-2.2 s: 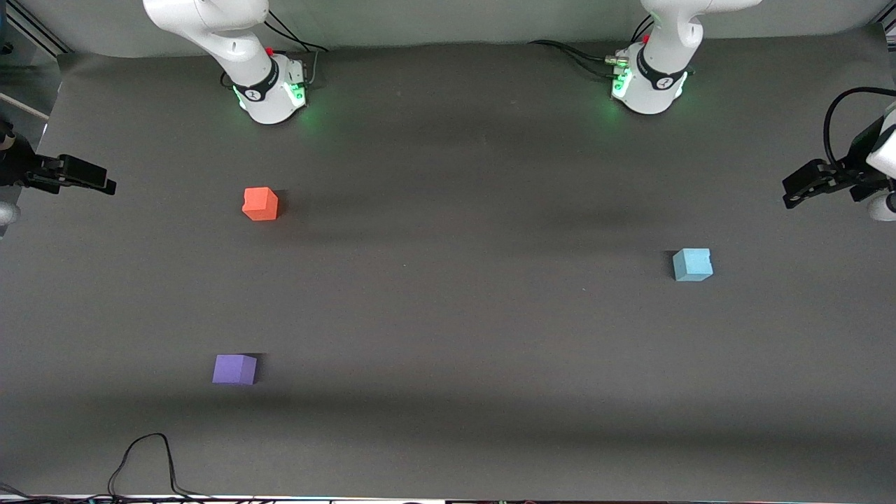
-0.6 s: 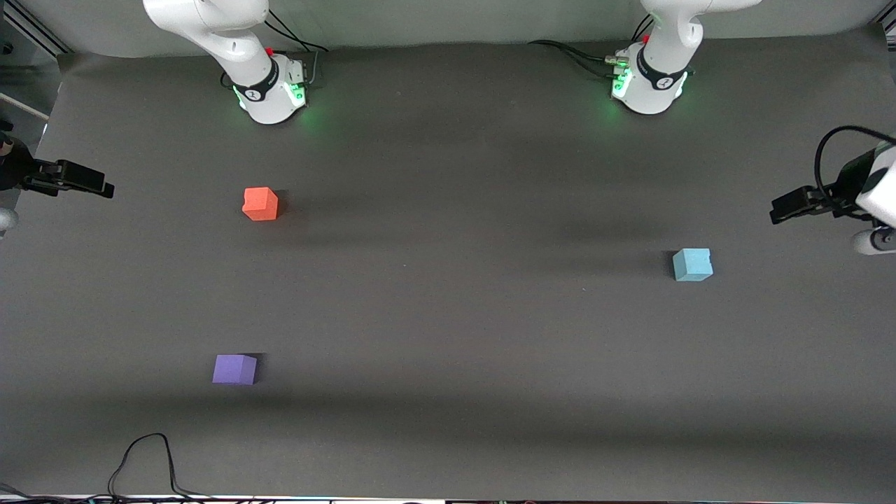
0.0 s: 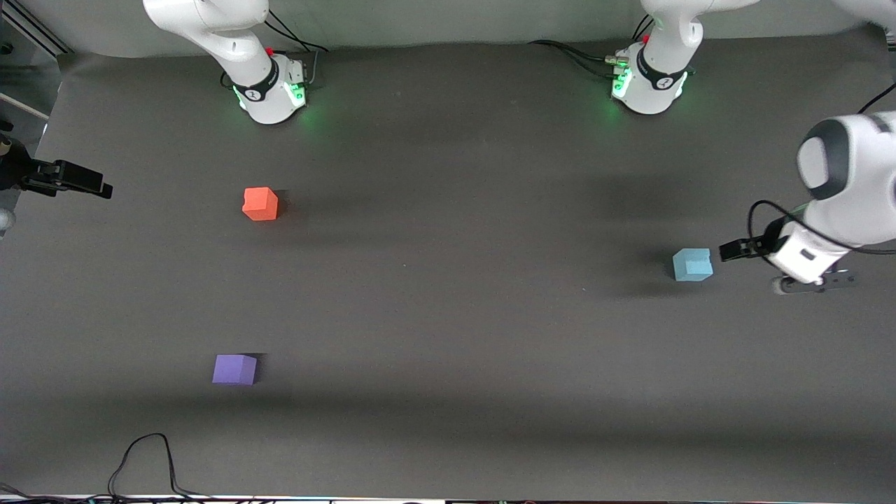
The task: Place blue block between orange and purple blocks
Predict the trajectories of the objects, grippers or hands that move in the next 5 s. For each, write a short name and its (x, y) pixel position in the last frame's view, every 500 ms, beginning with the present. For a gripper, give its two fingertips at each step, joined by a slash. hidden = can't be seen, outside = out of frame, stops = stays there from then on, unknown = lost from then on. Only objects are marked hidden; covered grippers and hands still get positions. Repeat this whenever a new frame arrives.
light blue block: (693, 265) (693, 265) (693, 265) (697, 268) (677, 260) (656, 251) (645, 246) hidden hidden (455, 300) (455, 300)
robot's left gripper: (726, 256)/(769, 251) (682, 260)/(719, 256) (676, 262)/(711, 259) (692, 262)/(714, 261) (788, 229)/(818, 226) (762, 233)/(793, 229) (532, 260)/(557, 251) (456, 295)/(476, 286) (436, 300)/(454, 292) (438, 300)/(462, 289) (503, 291)/(544, 273)
robot's right gripper: (59, 191)/(109, 193) (60, 193)/(111, 195) (54, 192)/(104, 196) (45, 191)/(94, 198) (49, 195)/(98, 201) (58, 197)/(107, 202) (65, 204)/(115, 207) (78, 212)/(128, 212) (90, 227)/(140, 226) (91, 233)/(142, 232) (110, 246)/(161, 242)

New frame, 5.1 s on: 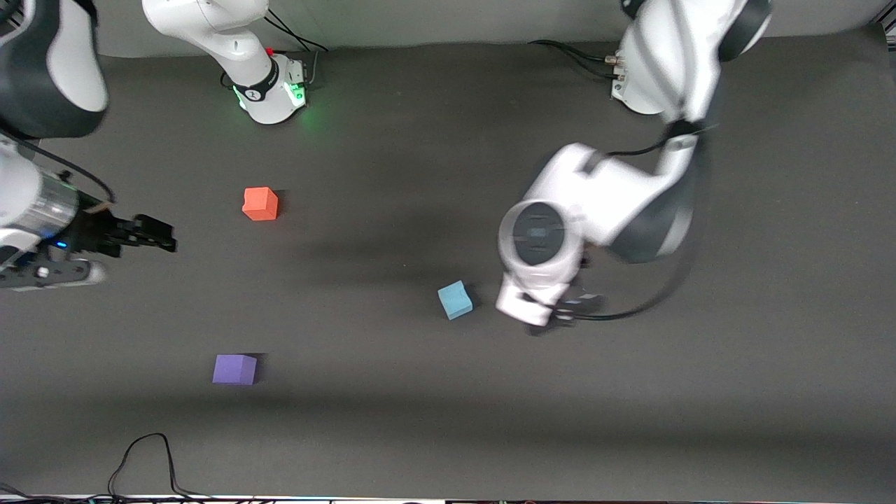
light blue block: (455, 300) (455, 300) (455, 300) hidden hidden hidden (337, 311) (299, 300) (251, 285) stops
robot's left gripper: (523, 290)/(567, 272) (687, 279)/(742, 264) (754, 278)/(811, 271) (771, 264)/(828, 257) (765, 263)/(822, 258) (783, 249)/(845, 242) (781, 243)/(844, 240) (781, 214)/(847, 208) (787, 201)/(854, 193) (777, 202)/(842, 196) (765, 216)/(827, 210)
robot's right gripper: (121, 252)/(172, 247) (260, 291)/(308, 274) (402, 318)/(443, 299) (434, 320)/(470, 303) (440, 312)/(473, 296) (443, 310)/(464, 300) (382, 315)/(404, 312) (273, 305)/(295, 303) (238, 286)/(259, 286) stops

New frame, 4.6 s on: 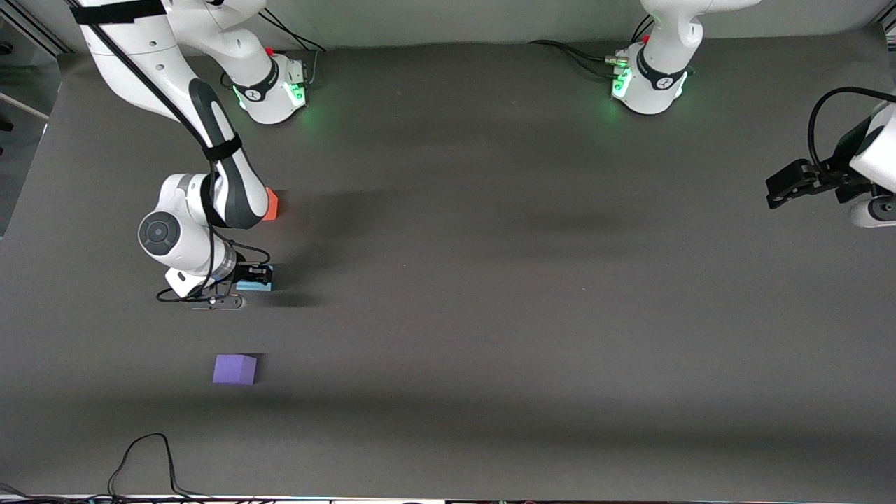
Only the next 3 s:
robot's right gripper: (244, 281)/(264, 281) (239, 283)/(267, 283) (226, 292)/(262, 293) (149, 275)/(190, 280) (85, 247)/(131, 252) (89, 243)/(137, 247) (99, 246)/(146, 249)

